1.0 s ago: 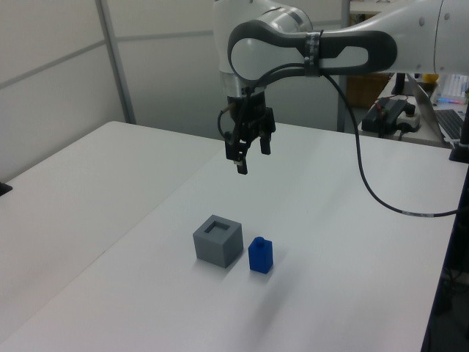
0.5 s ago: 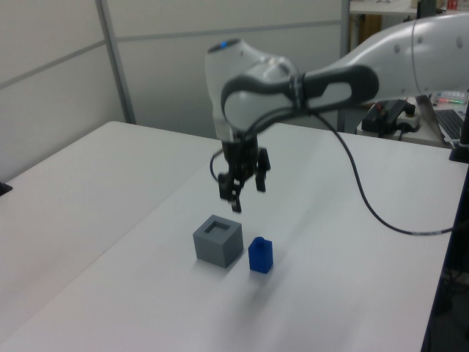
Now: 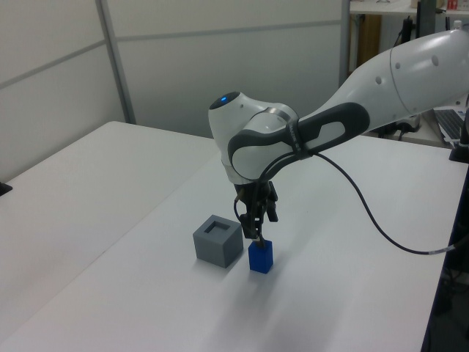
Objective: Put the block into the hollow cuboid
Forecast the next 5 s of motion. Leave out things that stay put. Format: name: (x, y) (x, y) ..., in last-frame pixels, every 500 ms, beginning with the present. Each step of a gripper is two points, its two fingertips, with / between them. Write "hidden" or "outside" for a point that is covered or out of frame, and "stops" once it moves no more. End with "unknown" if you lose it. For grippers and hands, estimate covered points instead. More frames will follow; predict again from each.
blue block: (261, 255) (262, 254) (258, 253) (247, 225) (231, 210) (220, 217) (217, 217) stops
gripper: (274, 223)/(262, 246) (277, 236)/(264, 257) (272, 247)/(264, 260) (261, 221)/(252, 233) (246, 197)/(234, 206) (234, 211)/(222, 220) (232, 212)/(219, 221) (232, 213)/(220, 222) (235, 209)/(219, 222) (240, 182)/(217, 199) (268, 142)/(245, 159)

